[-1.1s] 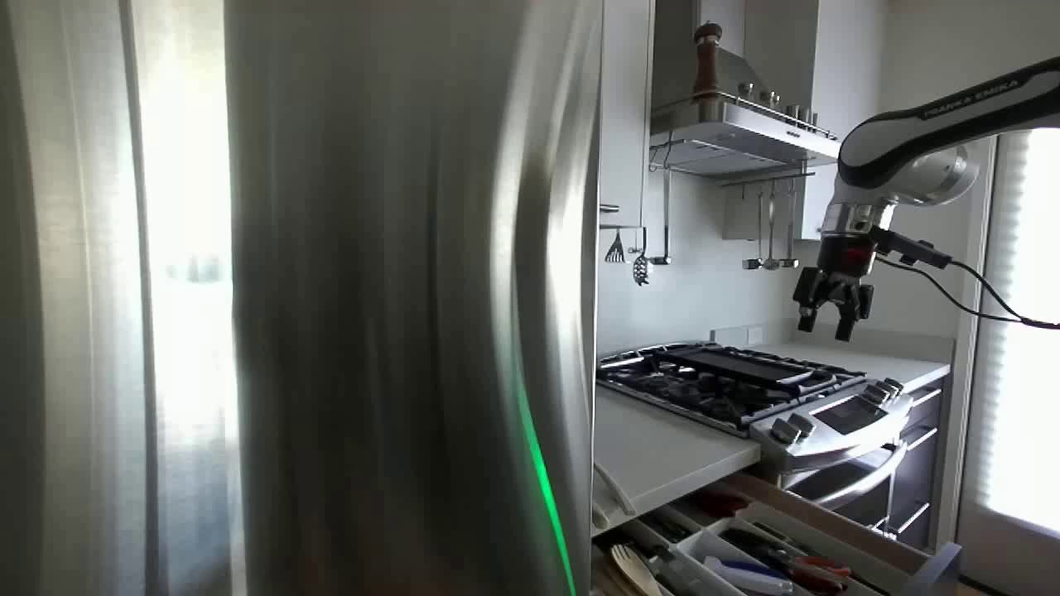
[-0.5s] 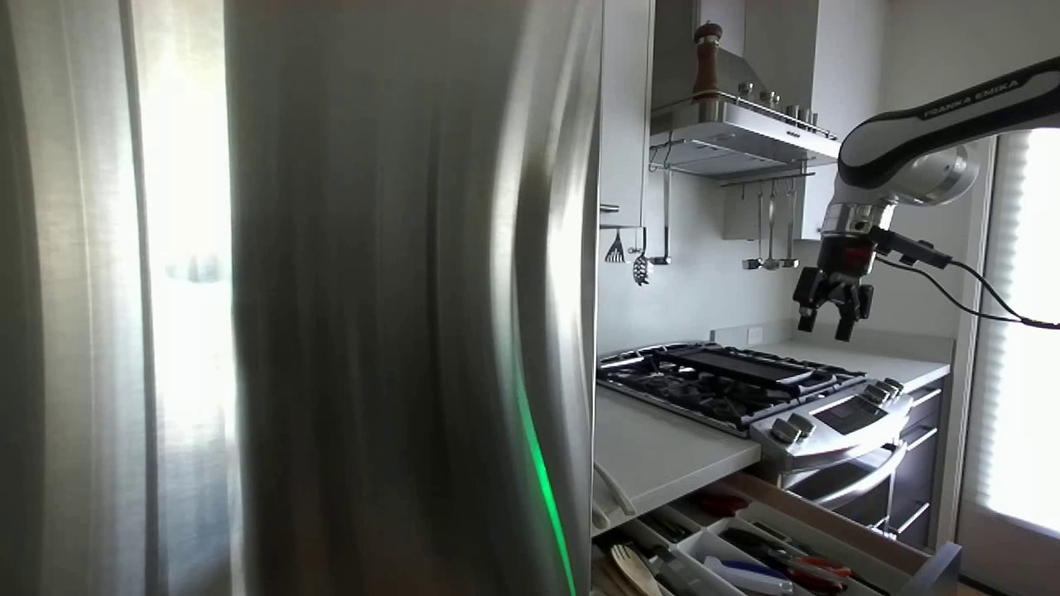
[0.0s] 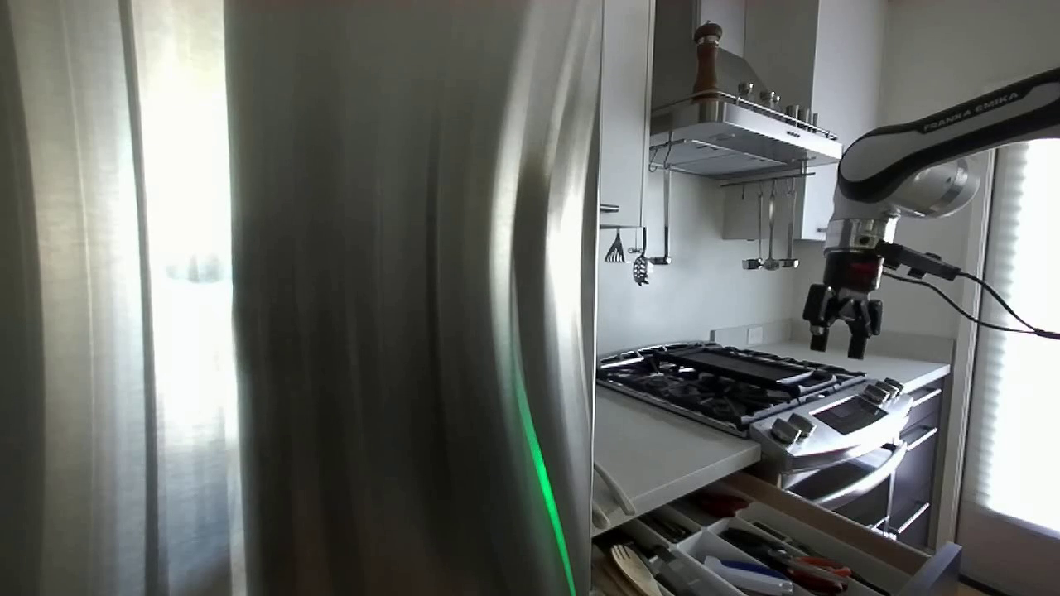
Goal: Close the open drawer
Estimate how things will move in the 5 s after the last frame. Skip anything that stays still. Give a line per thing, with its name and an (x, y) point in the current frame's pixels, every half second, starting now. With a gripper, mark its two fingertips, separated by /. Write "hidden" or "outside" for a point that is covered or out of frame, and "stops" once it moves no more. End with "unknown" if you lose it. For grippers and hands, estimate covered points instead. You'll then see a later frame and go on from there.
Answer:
dark utensil drawer: (772, 556) (772, 556) (772, 556) (772, 556) (772, 556) (772, 556) (769, 556) (762, 556) (742, 555) (721, 551) (712, 549)
gripper: (854, 359)/(820, 353) (927, 429)/(892, 428) (963, 490)/(935, 494) (985, 516)/(958, 523) (984, 519)/(958, 526) (989, 553)/(971, 559) (975, 578)/(973, 579) (948, 577)/(947, 577) (894, 549)/(894, 549) (861, 525)/(861, 525) (861, 525)/(860, 525)

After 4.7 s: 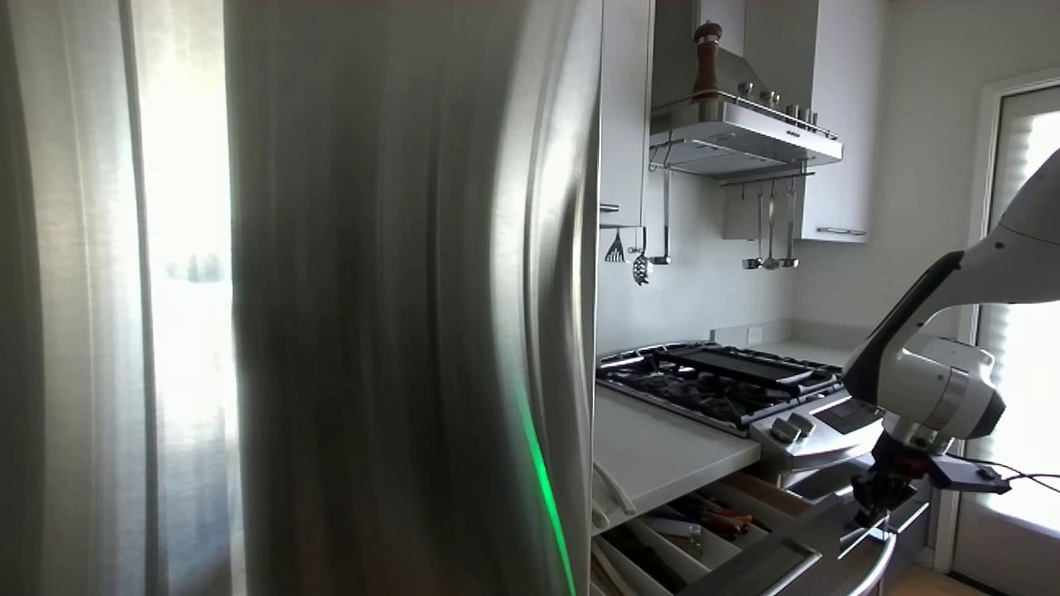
dark utensil drawer: (715, 550) (710, 549) (704, 548) (697, 545) (685, 538) (673, 532) stops
gripper: (861, 526)/(861, 526) (851, 516)/(851, 516) (823, 509)/(822, 509) (808, 514)/(807, 514) (774, 492)/(774, 492) (751, 496)/(751, 496) (745, 498)/(745, 498) (739, 498)/(739, 498) (736, 497)/(736, 497) (750, 519)/(749, 519) (828, 534)/(828, 534)

